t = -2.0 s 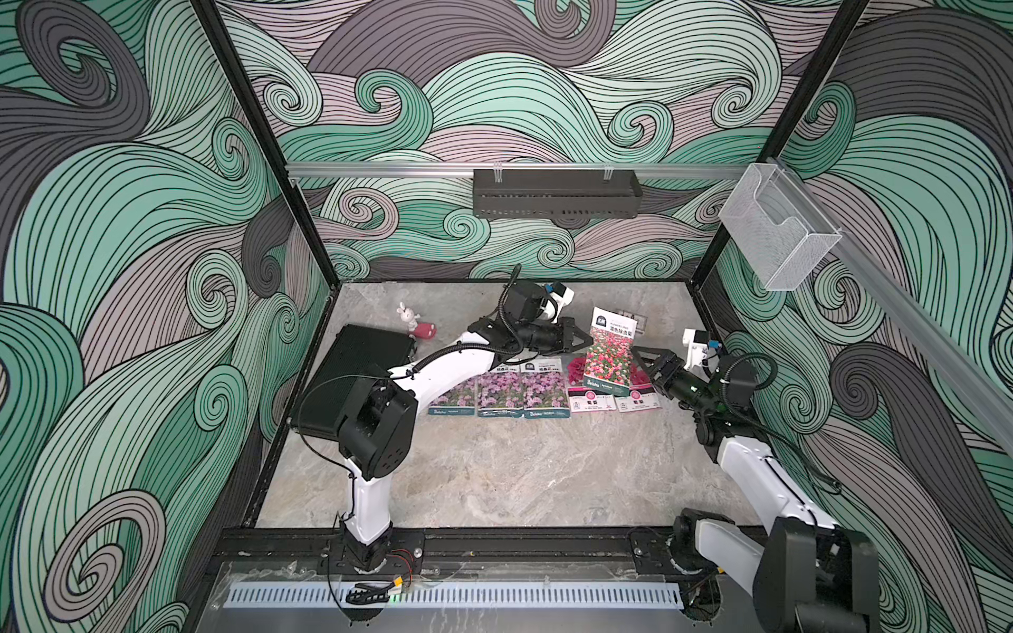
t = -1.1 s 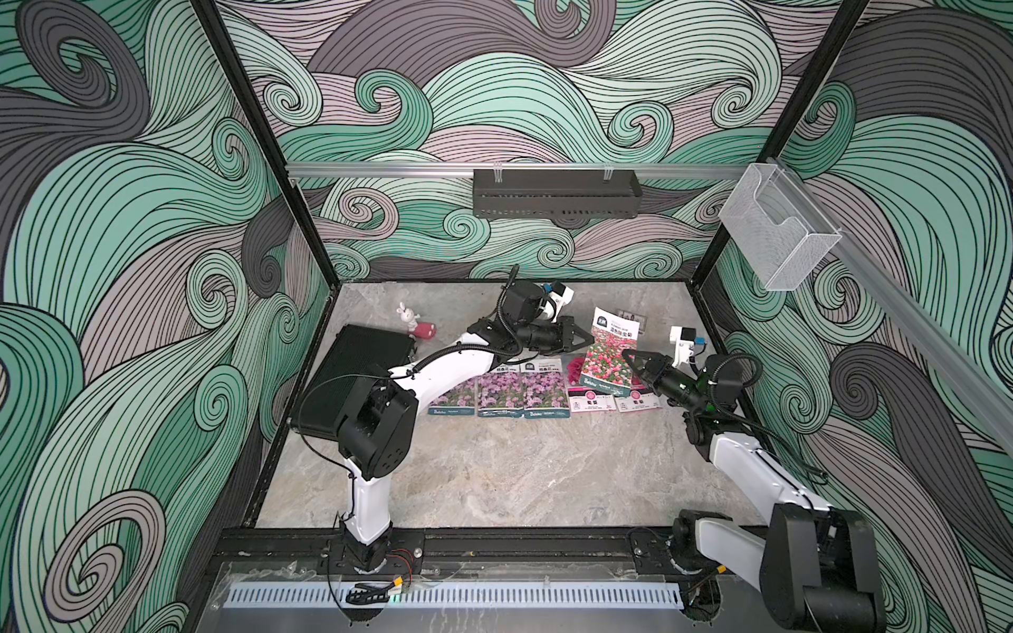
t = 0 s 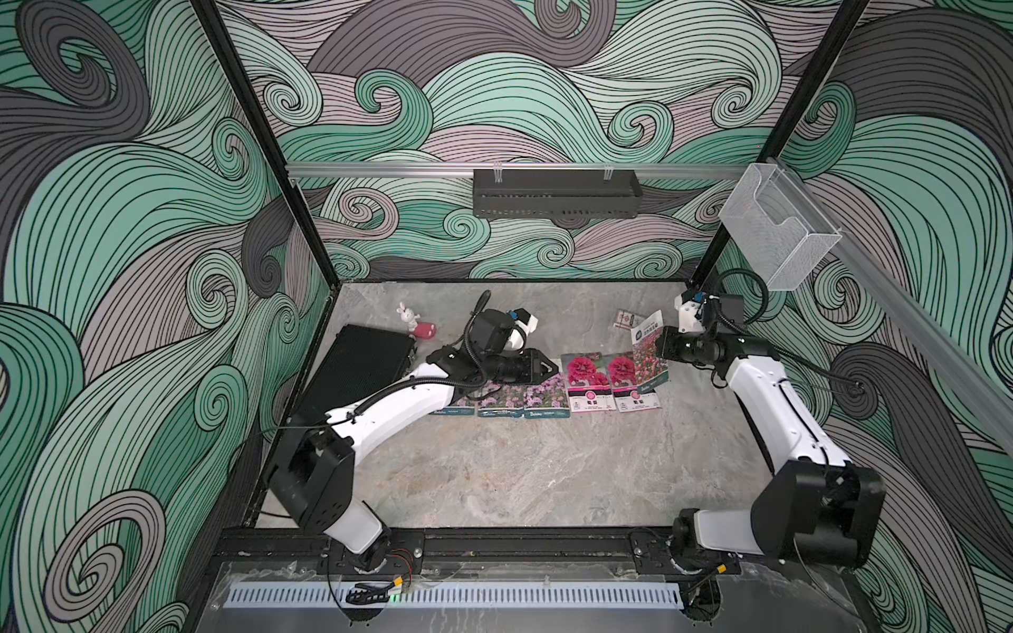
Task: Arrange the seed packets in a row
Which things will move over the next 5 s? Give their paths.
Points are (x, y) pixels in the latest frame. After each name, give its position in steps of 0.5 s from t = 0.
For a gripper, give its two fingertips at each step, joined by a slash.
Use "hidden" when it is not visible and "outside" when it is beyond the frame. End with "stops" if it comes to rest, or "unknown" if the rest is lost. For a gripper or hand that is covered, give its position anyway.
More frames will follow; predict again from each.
mixed-flower seed packet: (649, 351) (671, 370) stops
robot's left gripper: (548, 371)/(557, 371) (525, 393)/(535, 394) (526, 395)/(535, 395) (525, 396)/(535, 397) (527, 395)/(536, 396) (534, 391)/(545, 392) (530, 389)/(541, 389) (525, 392)/(536, 392) (522, 392)/(533, 392) stops
robot's right gripper: (657, 342)/(659, 342) (677, 357)/(678, 357) (686, 362)/(687, 362) (684, 367)/(690, 369) (685, 327)/(725, 336) (637, 346)/(671, 361) (619, 348)/(649, 366) (597, 349)/(623, 365) (569, 328)/(589, 337) (558, 337)/(577, 345) (558, 344)/(577, 353)

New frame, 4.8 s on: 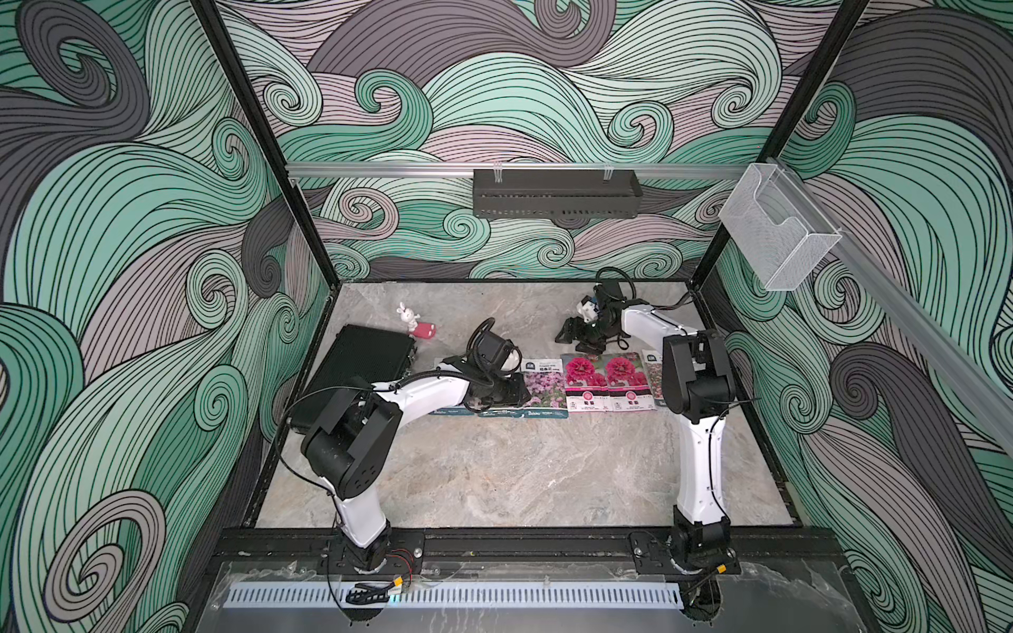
robot's right gripper: (557, 341)/(576, 349) (559, 348)/(579, 357) (584, 320)/(605, 331) (595, 329)/(617, 342) (594, 336)/(616, 349) (596, 345)/(618, 357) (604, 326)/(629, 339) (603, 363)/(624, 376) (602, 377)/(624, 390) stops

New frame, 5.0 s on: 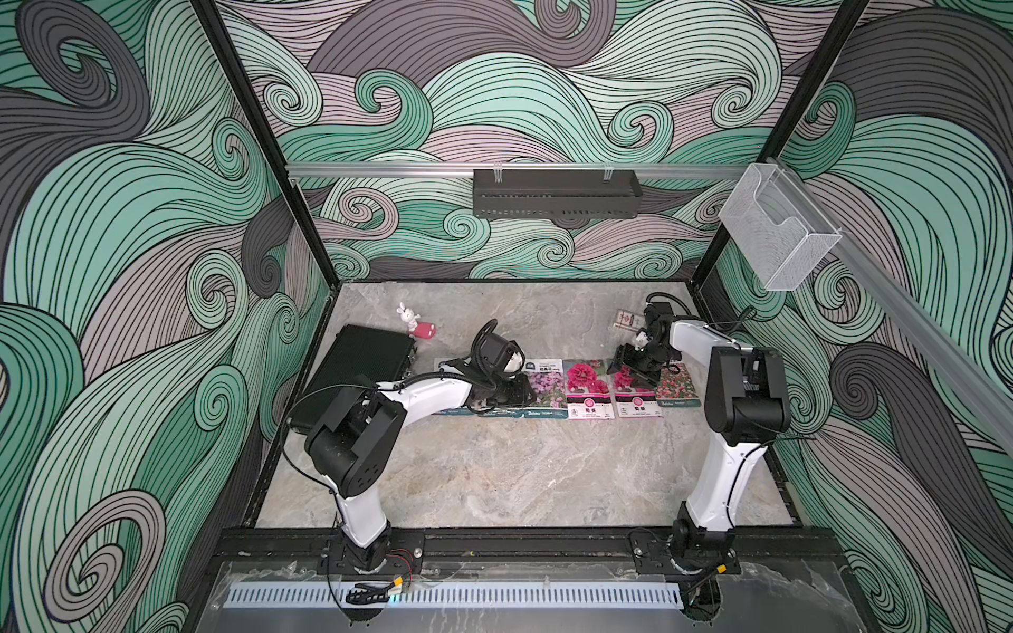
robot's right gripper: (608, 373)/(630, 385) (603, 374)/(626, 385) (605, 370)/(628, 382) (636, 337)/(659, 353) (646, 357)/(668, 372) (648, 369)/(671, 384) (649, 375)/(672, 390) (655, 378)/(679, 391) (654, 376)/(678, 391) (641, 344)/(665, 359) (609, 368)/(631, 382)

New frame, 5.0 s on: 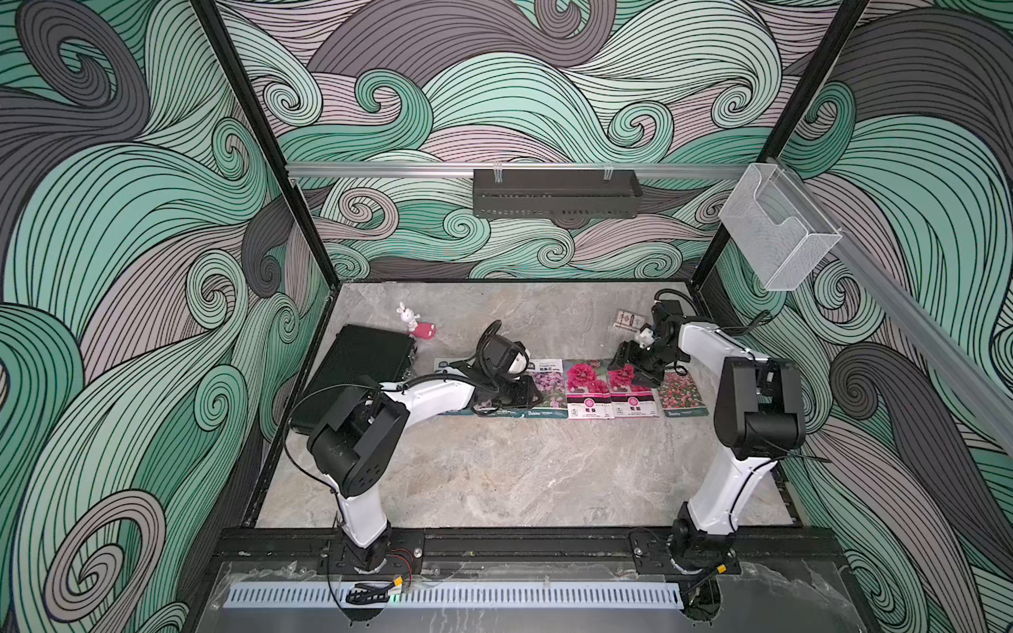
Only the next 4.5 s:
robot's left gripper: (532, 401)/(542, 401) (533, 402)/(543, 402) (533, 402)/(543, 402) (533, 403)/(543, 402) (533, 403)/(542, 402) (502, 357)/(515, 356) (382, 353)/(407, 346) (370, 379)/(395, 375) (366, 366)/(404, 361) (366, 366)/(404, 360)
robot's right gripper: (609, 368)/(631, 382) (604, 376)/(626, 389) (606, 376)/(628, 389) (607, 376)/(629, 389) (611, 351)/(636, 365) (634, 315)/(667, 328) (665, 338)/(703, 348) (638, 375)/(673, 382) (627, 372)/(663, 374) (625, 358)/(662, 357)

